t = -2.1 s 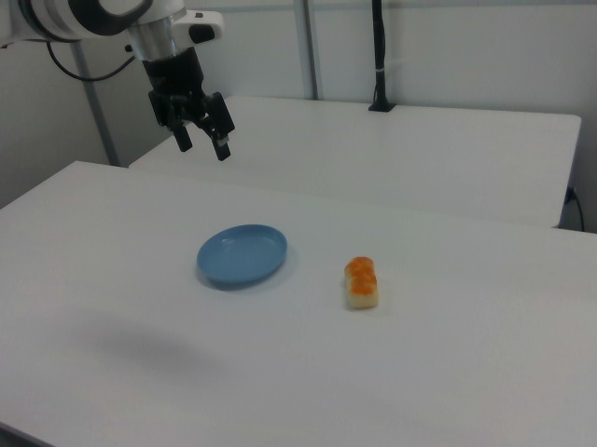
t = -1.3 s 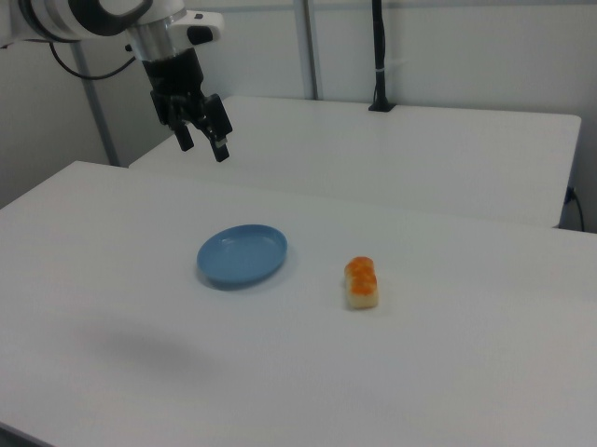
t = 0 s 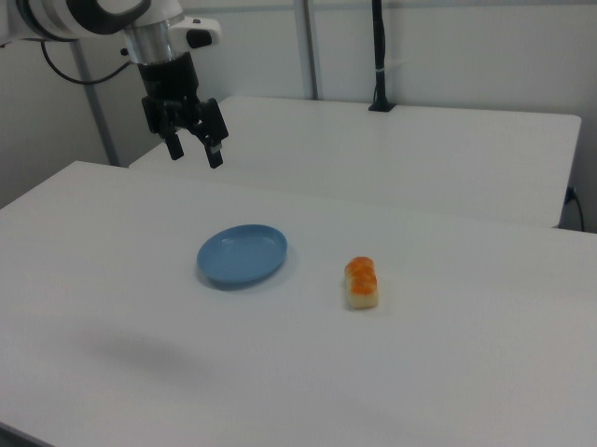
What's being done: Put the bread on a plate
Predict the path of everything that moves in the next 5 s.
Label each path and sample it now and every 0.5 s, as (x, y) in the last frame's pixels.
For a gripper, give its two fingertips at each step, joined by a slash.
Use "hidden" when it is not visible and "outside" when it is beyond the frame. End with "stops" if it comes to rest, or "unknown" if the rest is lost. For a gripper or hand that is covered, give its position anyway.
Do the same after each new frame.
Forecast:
gripper: (218, 165)/(183, 158) (214, 167)/(178, 160) (213, 160)/(177, 151) (216, 164)/(179, 154) (218, 166)/(181, 157) (259, 174)/(211, 171) (307, 215)/(258, 213) (339, 242)/(292, 240) (361, 249)/(316, 248) (375, 260)/(332, 262) (384, 274)/(341, 277)

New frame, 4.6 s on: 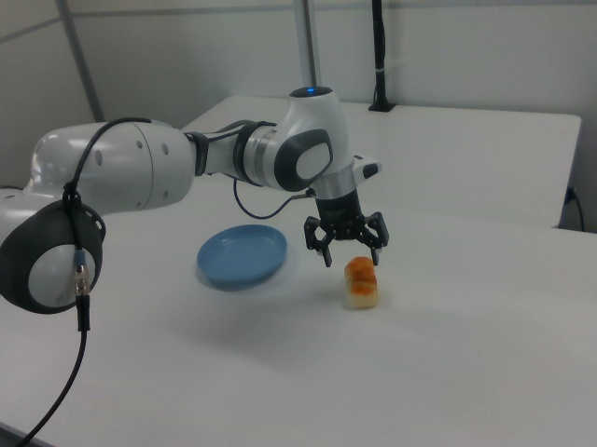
orange-topped bread: (361, 282) (360, 272) (359, 263) (347, 248) (293, 214) (253, 200) (238, 223) (231, 238) (232, 245) (232, 250) (232, 250)
gripper: (377, 264)/(333, 266) (386, 280)/(343, 282) (376, 288)/(360, 289) (362, 252)/(346, 252) (312, 209)/(295, 207) (243, 209)/(229, 206) (231, 232)/(219, 228) (240, 242)/(229, 238) (252, 241)/(225, 231) (254, 221)/(227, 211) (241, 166)/(214, 155)

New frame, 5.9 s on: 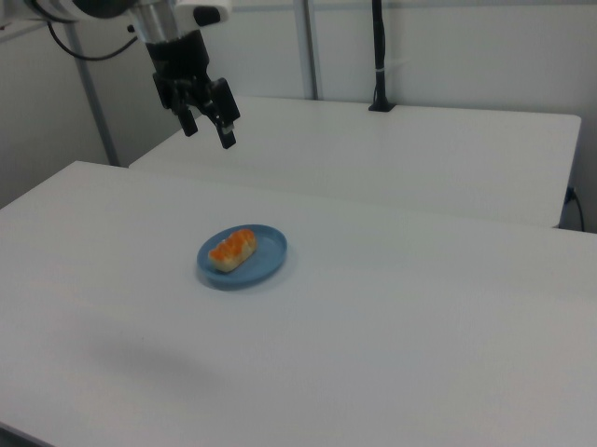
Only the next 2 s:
gripper: (231, 146)/(197, 135) (224, 162)/(189, 152) (223, 164)/(185, 157) stops

